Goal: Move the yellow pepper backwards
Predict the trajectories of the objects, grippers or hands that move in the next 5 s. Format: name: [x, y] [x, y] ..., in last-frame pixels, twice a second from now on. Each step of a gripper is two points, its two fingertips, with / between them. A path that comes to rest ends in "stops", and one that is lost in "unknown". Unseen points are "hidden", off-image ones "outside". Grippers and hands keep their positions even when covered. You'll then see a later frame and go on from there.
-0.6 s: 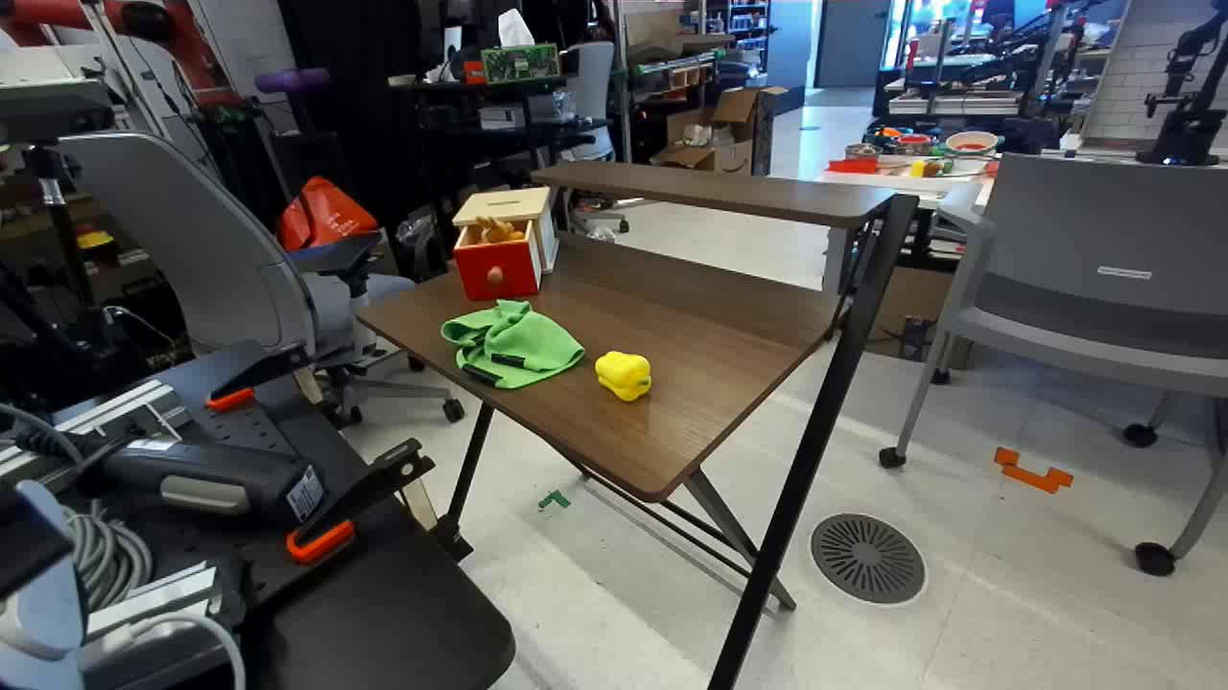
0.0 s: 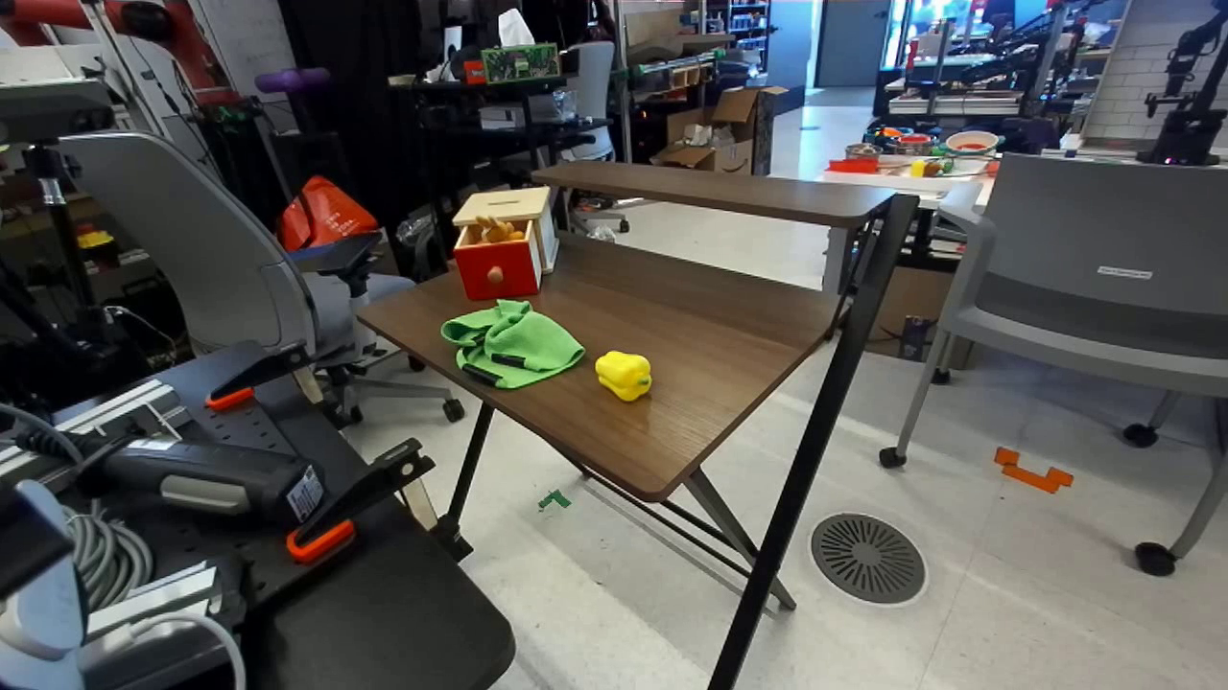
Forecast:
yellow bell pepper: [624, 376] [624, 376] [624, 376] [624, 376] [624, 376] [625, 370] [628, 353] [624, 332] [620, 312] [618, 301] [618, 301]
gripper: outside [355, 93]/[370, 87] [529, 266]/[549, 235] [602, 351]/[626, 314] [601, 382]/[625, 346] [619, 396]/[633, 371] [628, 358]/[637, 335] [620, 276]/[626, 254] [619, 303]/[624, 283] [618, 319]/[625, 293] [624, 275]/[628, 240]

